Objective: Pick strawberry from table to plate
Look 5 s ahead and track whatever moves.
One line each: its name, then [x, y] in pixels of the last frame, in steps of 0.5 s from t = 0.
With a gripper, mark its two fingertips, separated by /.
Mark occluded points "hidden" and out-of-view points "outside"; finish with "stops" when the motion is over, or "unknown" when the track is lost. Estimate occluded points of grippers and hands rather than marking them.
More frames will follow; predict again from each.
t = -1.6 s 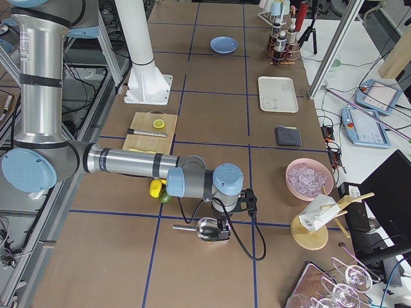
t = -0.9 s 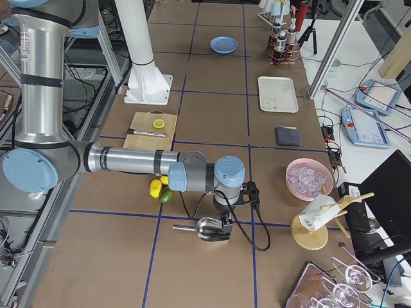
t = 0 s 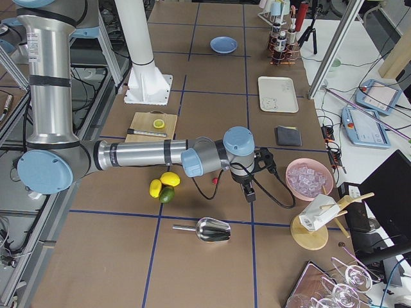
blue plate: [223, 45] [223, 45] [223, 45] [223, 45] [223, 46] [223, 47] [221, 56] [219, 71] [217, 85] [216, 89] [216, 90]
robot's left gripper: outside/[237, 3] [245, 0]/[237, 5] [235, 20]/[229, 23] [229, 33]/[226, 36] [225, 41]/[224, 43] [225, 43]/[224, 44] [227, 42]/[227, 42] [228, 62]/[228, 62] [220, 81]/[220, 81] [219, 82]/[219, 83] [231, 62]/[227, 66]
robot's right gripper: [240, 178]/[248, 198] [245, 174]/[252, 195] [246, 173]/[253, 193] [246, 173]/[252, 194] [245, 174]/[251, 195] [244, 175]/[250, 196] [244, 175]/[250, 196] [243, 174]/[249, 195] [243, 175]/[249, 196] [243, 174]/[250, 195] [246, 168]/[254, 188]

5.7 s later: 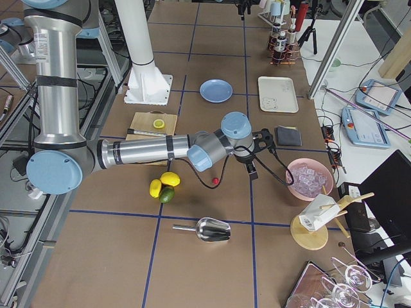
small red strawberry: [216, 181] [216, 181] [216, 181] [216, 181] [216, 181] [216, 181] [216, 181] [217, 171] [226, 124] [227, 97] [221, 91]
robot's left gripper: [247, 18]/[241, 23] outside/[239, 4] outside outside stops
robot's right gripper: [246, 157]/[253, 176] [245, 155]/[253, 174] [239, 145]/[246, 162] [226, 155]/[231, 171] [217, 163]/[222, 179] [215, 170]/[220, 184] [216, 175]/[220, 187] [218, 171]/[220, 176] [228, 125]/[229, 130] [228, 85]/[229, 89] [222, 86]/[222, 89]

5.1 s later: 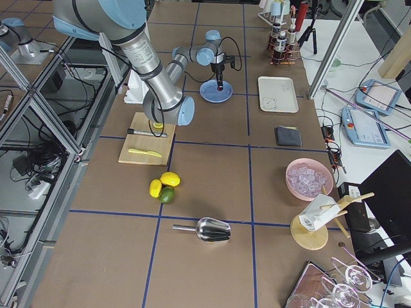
robot's right gripper: [221, 87]/[221, 90] [219, 90]/[218, 92] [222, 84]/[222, 92] [246, 95]/[249, 105] [260, 145]/[268, 161] [244, 184]/[249, 205] [235, 188]/[238, 209] [222, 200]/[223, 222] [216, 204]/[217, 226] [213, 206]/[216, 228] [213, 206]/[215, 228]

